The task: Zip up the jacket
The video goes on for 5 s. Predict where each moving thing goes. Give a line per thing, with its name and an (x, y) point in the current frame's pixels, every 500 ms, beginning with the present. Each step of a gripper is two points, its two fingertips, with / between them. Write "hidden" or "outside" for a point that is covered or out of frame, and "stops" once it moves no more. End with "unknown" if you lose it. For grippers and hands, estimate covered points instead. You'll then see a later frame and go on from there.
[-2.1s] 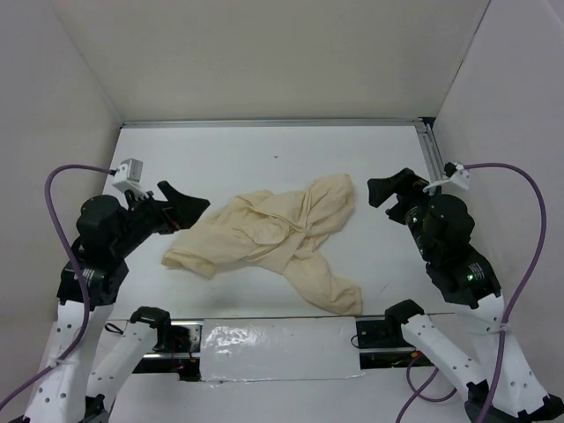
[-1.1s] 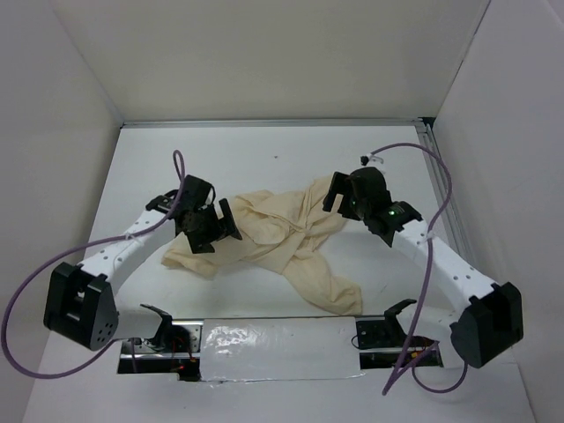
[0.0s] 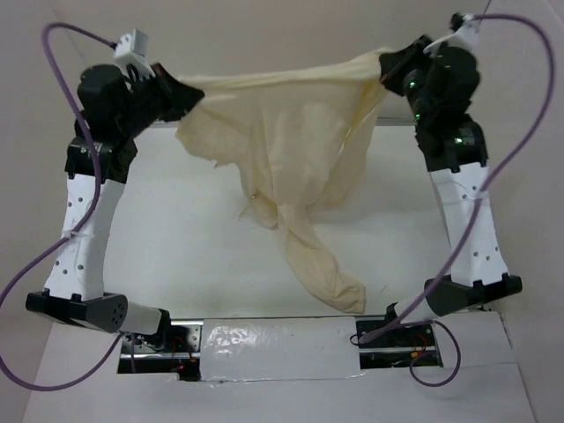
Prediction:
cream zip jacket: (293, 157) (303, 152) (300, 213) (305, 220) (308, 199) (301, 112) (293, 144) (285, 205) (285, 216) stops
robot's left gripper: (200, 92)/(200, 92) (195, 96)/(195, 96) (201, 211)/(201, 211) (208, 228)/(208, 228) (216, 140)/(216, 140) (186, 25)/(186, 25) (210, 155)/(210, 155) (217, 252)/(217, 252) (198, 248)/(218, 230) (196, 216)/(218, 204) (245, 269)/(264, 260)
robot's right gripper: (385, 56)/(385, 56) (381, 82)/(381, 82) (350, 221)/(350, 221) (342, 250)/(342, 250) (363, 134)/(363, 134) outside (360, 154)/(360, 154) (334, 258)/(339, 260) (335, 213)/(363, 225) (372, 209)/(391, 222) (373, 164)/(373, 164)

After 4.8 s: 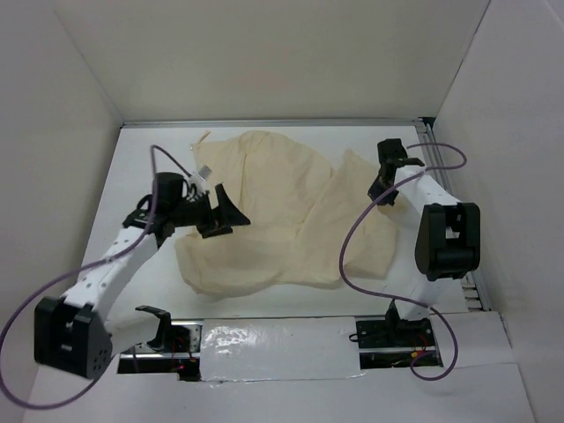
cream zip jacket: (285, 218) (284, 217) (279, 216) (277, 219) (293, 228) (298, 233) (295, 233) (296, 230) (267, 225) (253, 230) (251, 231)
robot's left gripper: (232, 230)/(249, 221) (247, 276)/(268, 269) (220, 268)/(241, 254) (194, 225)/(210, 205) (254, 163)/(271, 152) (265, 151)/(279, 141) (248, 158)/(266, 156) (257, 229)/(275, 220) (234, 167)/(249, 153) (229, 146)/(243, 133) (226, 198)/(242, 189)
robot's right gripper: (376, 203)/(376, 203) (393, 160)/(396, 162) (382, 197)/(408, 214) (341, 210)/(366, 222) (274, 284)/(300, 280) (257, 236)/(278, 231) (354, 174)/(379, 187) (379, 187)/(379, 187) (346, 237)/(346, 237) (330, 223)/(357, 231) (386, 223)/(405, 243)

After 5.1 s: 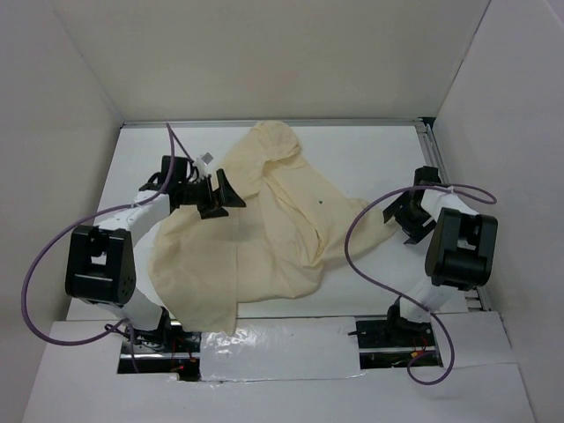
cream zip jacket: (251, 231) (251, 231) (249, 231) (238, 235) (235, 240) (235, 243) (240, 240) (270, 205) (282, 186) stops
robot's left gripper: (228, 212)/(244, 203) (229, 220)/(245, 212) (230, 224)/(246, 213) (224, 217)/(241, 204) (223, 215)/(238, 201) (223, 219)/(240, 206) (217, 263)/(238, 250) (245, 238)/(265, 224) (251, 208)/(270, 199) (233, 242)/(254, 235) (229, 249)/(250, 241)
robot's right gripper: (387, 223)/(406, 242) (398, 219)/(402, 223) (393, 189)/(393, 189) (274, 260)/(274, 260) (263, 325)/(270, 314) (268, 270)/(290, 257) (292, 266)/(320, 263) (313, 227)/(339, 235) (311, 203)/(338, 205) (294, 254)/(319, 248) (300, 250)/(315, 247)

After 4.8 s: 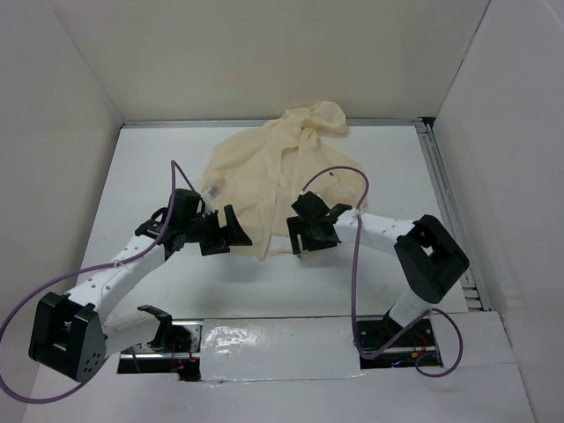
cream zip jacket: (284, 183) (284, 183) (284, 183) (284, 183) (284, 183) (284, 183) (283, 183) (283, 183) (284, 184) (286, 185) (292, 209)
robot's left gripper: (230, 249)/(251, 242) (229, 248)/(250, 241) (227, 248)/(248, 241) (227, 248)/(249, 241) (235, 243)/(259, 243) (232, 237)/(256, 239) (235, 244)/(260, 249) (243, 244)/(268, 250) (264, 252)/(268, 253) (273, 249)/(273, 249) (277, 197)/(277, 197)
robot's right gripper: (296, 252)/(320, 247) (301, 247)/(314, 246) (295, 249)/(316, 248) (302, 247)/(302, 247) (305, 237)/(305, 237) (307, 244)/(307, 244) (307, 248)/(308, 248) (310, 250)/(310, 250) (317, 248)/(317, 248) (315, 239)/(315, 239) (323, 201)/(323, 201)

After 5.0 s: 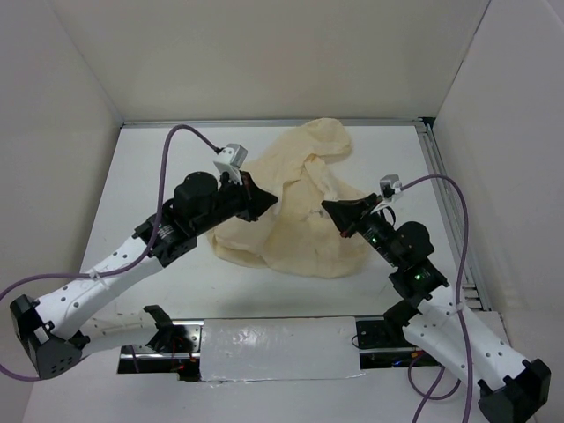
robot's left gripper: (277, 197)/(277, 197) (291, 203)/(291, 203) (307, 220)/(307, 220) (302, 229)/(302, 229) (293, 205)/(293, 205) (293, 204)/(293, 204) (273, 238)/(273, 238) (272, 240)/(272, 240) (270, 241)/(270, 241) (273, 236)/(273, 236) (286, 182)/(286, 182)
robot's right gripper: (323, 201)/(323, 201) (309, 209)/(309, 209) (309, 201)/(309, 201) (316, 194)/(316, 194) (317, 206)/(317, 206) (308, 206)/(308, 206) (311, 254)/(315, 255) (310, 259)/(317, 260) (310, 266)/(316, 266) (309, 254)/(309, 254) (305, 188)/(305, 188)

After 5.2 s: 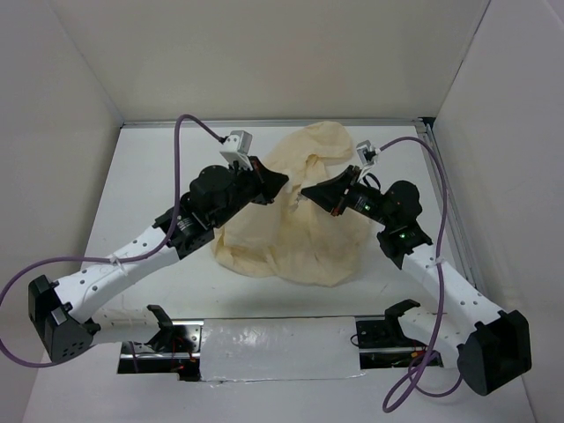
robot's left gripper: (287, 176)/(287, 176) (290, 177)/(290, 177) (290, 181)/(290, 181) (289, 182)/(289, 182) (286, 186)/(286, 186) (284, 187)/(284, 187) (284, 187)/(284, 187) (284, 187)/(284, 187) (284, 190)/(284, 190) (286, 192)/(286, 192) (280, 187)/(280, 187)
robot's right gripper: (302, 189)/(302, 189) (301, 197)/(301, 197) (300, 193)/(300, 193) (300, 195)/(300, 195) (298, 201)/(298, 201) (298, 198)/(298, 198) (297, 199)/(297, 199) (297, 199)/(297, 199) (297, 197)/(297, 197) (296, 196)/(296, 196) (302, 198)/(302, 198)

